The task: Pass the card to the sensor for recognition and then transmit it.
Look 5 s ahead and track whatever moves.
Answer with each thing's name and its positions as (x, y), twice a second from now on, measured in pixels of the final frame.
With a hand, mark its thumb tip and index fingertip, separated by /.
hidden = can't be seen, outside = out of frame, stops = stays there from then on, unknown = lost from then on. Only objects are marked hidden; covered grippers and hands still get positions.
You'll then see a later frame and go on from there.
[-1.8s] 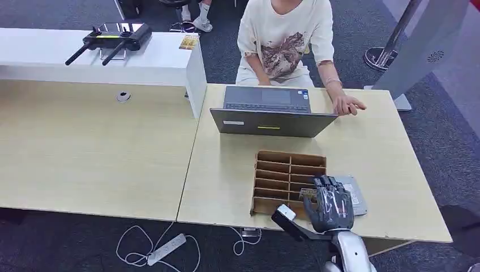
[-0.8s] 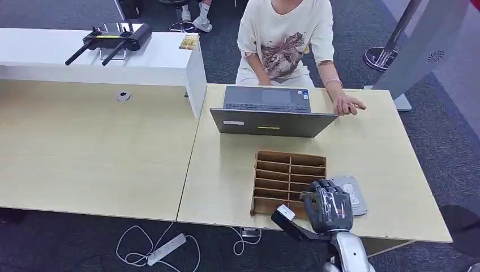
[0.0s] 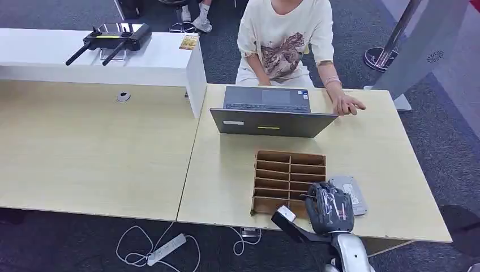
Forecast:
small yellow printed card: (309, 196) (310, 197) (310, 196) (310, 191) (310, 183) (310, 174) (316, 159) (333, 131) (334, 92) (331, 67) hidden
small yellow-orange packet: hidden hidden (348, 110) (345, 109) (344, 109) (344, 110) (343, 110) (340, 91) (335, 78) (332, 72) hidden
robot hand: (308, 198)/(310, 192) (307, 198)/(310, 192) (306, 195)/(309, 190) (305, 190)/(309, 185) (305, 183)/(309, 178) (306, 174)/(308, 169) (310, 157)/(312, 152) (328, 130)/(330, 126) (329, 92)/(331, 86) (325, 64)/(328, 58) (320, 58)/(325, 52)
human hand on the right: (335, 112)/(341, 114) (335, 112)/(340, 114) (338, 112)/(348, 119) (335, 112)/(342, 119) (333, 112)/(340, 119) (333, 112)/(339, 119) (332, 112)/(338, 119) (330, 94)/(330, 103) (323, 81)/(321, 89) (319, 70)/(318, 76) (319, 61)/(322, 64)

